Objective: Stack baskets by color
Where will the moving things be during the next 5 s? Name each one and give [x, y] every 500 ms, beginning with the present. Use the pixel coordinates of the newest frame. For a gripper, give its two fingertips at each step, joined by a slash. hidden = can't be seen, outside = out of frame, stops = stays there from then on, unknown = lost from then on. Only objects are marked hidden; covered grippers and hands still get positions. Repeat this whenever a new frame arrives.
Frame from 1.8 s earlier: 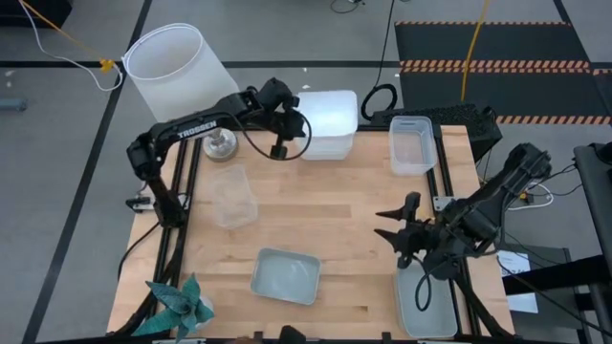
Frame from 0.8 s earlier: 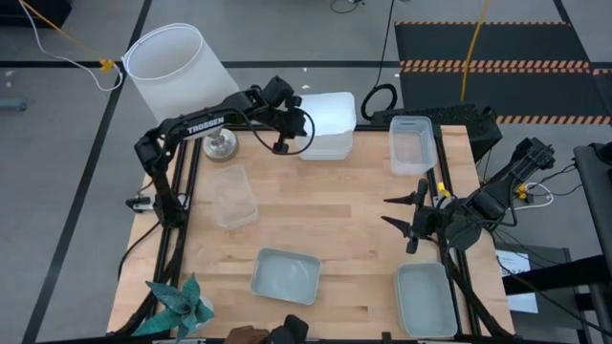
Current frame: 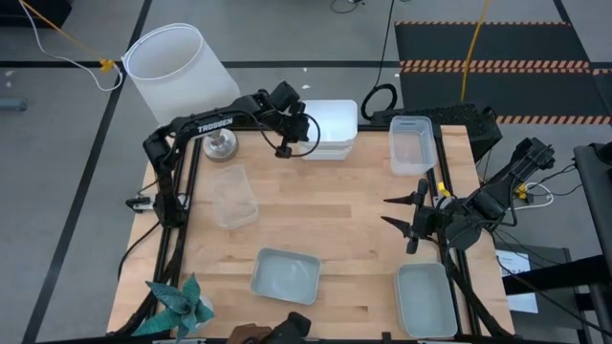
robot's left gripper: [306, 141]/[306, 141] [305, 136]/[305, 137] [305, 140]/[304, 141] [306, 138]/[305, 141] [310, 133]/[310, 144] [297, 182]/[296, 189] [270, 206]/[270, 212] [236, 203]/[240, 215] [230, 218]/[233, 232] [223, 219]/[224, 230] [227, 219]/[228, 229]
robot's right gripper: [382, 216]/[385, 201] [382, 216]/[385, 201] [382, 216]/[385, 201] [382, 216]/[385, 201] [382, 216]/[385, 201] [377, 221]/[380, 205] [367, 238]/[368, 222] stops

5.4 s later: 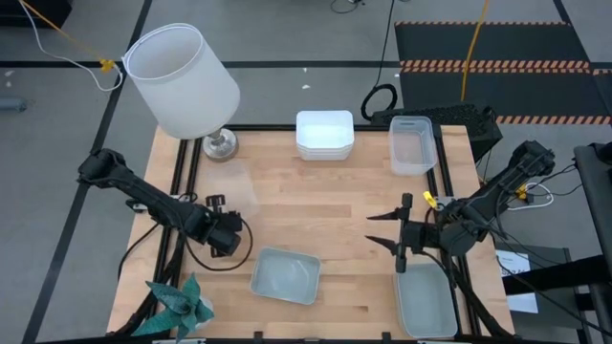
clear plastic basket: [233, 190] [259, 181] [300, 180] [313, 184] [314, 185] [312, 188] [315, 190] [320, 190] [333, 184] [358, 168] [383, 150]
robot's left gripper: [228, 224]/[228, 225] [255, 216]/[255, 216] [288, 216]/[288, 216] [297, 216]/[296, 217] [296, 219]/[296, 220] [299, 223]/[299, 224] [302, 226]/[302, 228] [312, 230]/[310, 234] [299, 225]/[297, 237] [279, 218]/[279, 226] [288, 234]/[289, 243]
robot's right gripper: [366, 235]/[368, 218] [343, 237]/[346, 221] [321, 244]/[322, 229] [324, 233]/[324, 223] [325, 224]/[326, 215] [328, 222]/[328, 216] [328, 222]/[328, 219] [329, 221]/[329, 220] [337, 221]/[337, 221] [360, 212]/[360, 212] [398, 183]/[398, 183]

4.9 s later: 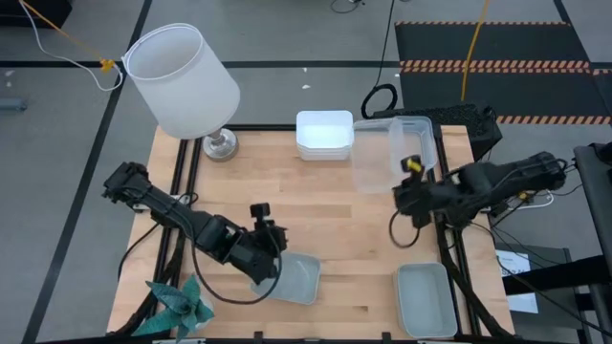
clear plastic basket: [379, 155] [396, 135] [405, 114] [409, 117] [412, 126] [414, 131] [413, 131] [415, 140] [414, 140] [412, 131] [410, 133]
robot's left gripper: [287, 229]/[288, 239] [289, 242]/[289, 252] [290, 243]/[290, 253] [286, 245]/[286, 254] [292, 249]/[291, 259] stops
robot's right gripper: [392, 188]/[392, 188] [413, 172]/[413, 172] [420, 150]/[420, 150] [420, 156]/[420, 156] [430, 153]/[430, 153] [432, 153]/[432, 153] [431, 155]/[431, 155] [429, 157]/[429, 155] [428, 156]/[428, 154] stops

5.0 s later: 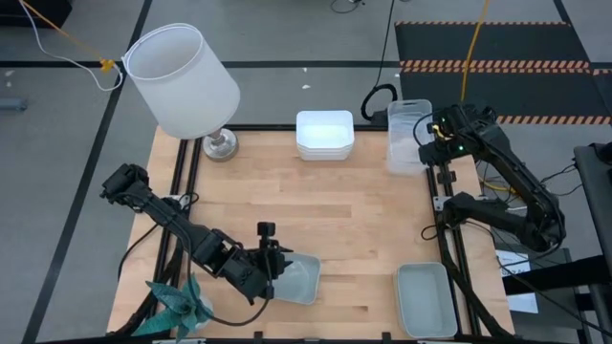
robot's left gripper: [293, 251]/[293, 261] [294, 252]/[293, 262] [295, 249]/[295, 258] [297, 249]/[297, 259] [297, 249]/[297, 259] [297, 249]/[297, 259] [297, 249]/[297, 259] [286, 274]/[284, 287] [280, 285]/[276, 305] [289, 295]/[286, 309] [288, 296]/[286, 303]
robot's right gripper: [424, 155]/[424, 155] [426, 158]/[425, 154] [423, 169]/[423, 167] [423, 170]/[423, 169] [427, 160]/[427, 160] [426, 162]/[426, 162] [416, 170]/[416, 170] [395, 182]/[395, 182] [367, 220]/[367, 220] [362, 240]/[362, 240] [360, 240]/[360, 240]

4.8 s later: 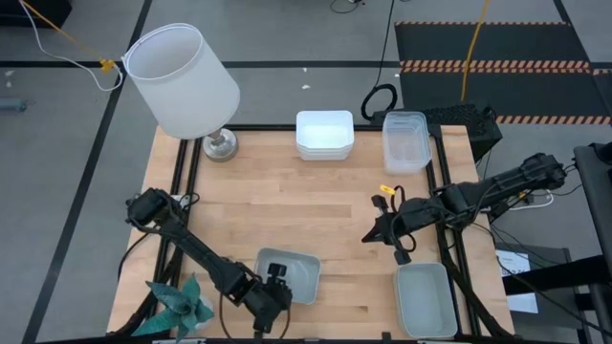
grey plastic basket: [286, 276] [296, 265] [306, 254] [311, 253] [313, 261] [318, 271] [318, 269] [318, 266] [318, 265] [327, 249] [359, 258]
robot's left gripper: [289, 296]/[285, 308] [289, 297]/[289, 298] [301, 279]/[300, 279] [304, 268]/[304, 268] [298, 284]/[298, 284] [303, 288]/[303, 289] [303, 284]/[302, 285] [303, 283]/[303, 283] [304, 283]/[303, 283] [313, 271]/[309, 277] [312, 255]/[309, 273]
robot's right gripper: [362, 240]/[362, 240] [359, 240]/[359, 240] [361, 255]/[361, 255] [358, 272]/[358, 271] [336, 263]/[335, 253] [337, 261]/[335, 251] [352, 292]/[347, 282] [352, 284]/[348, 275] [351, 280]/[350, 279] [352, 275]/[352, 275] [375, 285]/[375, 285]

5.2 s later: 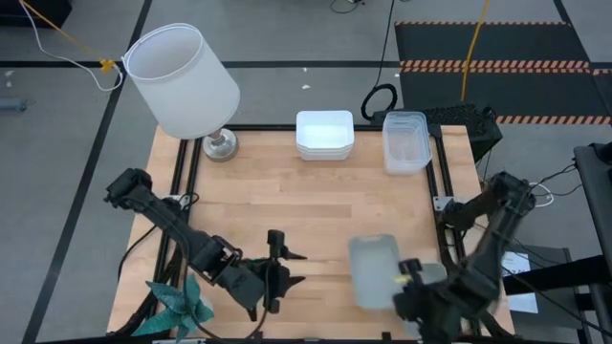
grey plastic basket: [376, 271] [409, 289] [425, 291] [434, 289] [436, 295] [433, 297] [429, 291] [423, 285] stops
grey plastic basket: [426, 300] [426, 300] [427, 302] [429, 304] [430, 305] [430, 305] [425, 296] [420, 288] stops
robot's left gripper: [308, 258]/[306, 276] [308, 265]/[308, 281] [309, 266]/[309, 281] [310, 264]/[310, 279] [312, 260]/[312, 275] [312, 260]/[312, 275] [312, 260]/[312, 275] [312, 260]/[312, 275] [312, 260]/[312, 275] [312, 260]/[312, 275] [318, 248]/[317, 262]
robot's right gripper: [398, 300]/[398, 300] [435, 322]/[435, 322] [456, 331]/[456, 331] [468, 329]/[468, 329] [473, 337]/[473, 337] [468, 331]/[468, 331] [453, 323]/[453, 323] [445, 320]/[445, 320] [443, 331]/[442, 326] [441, 328]/[438, 319] [411, 274]/[411, 273]

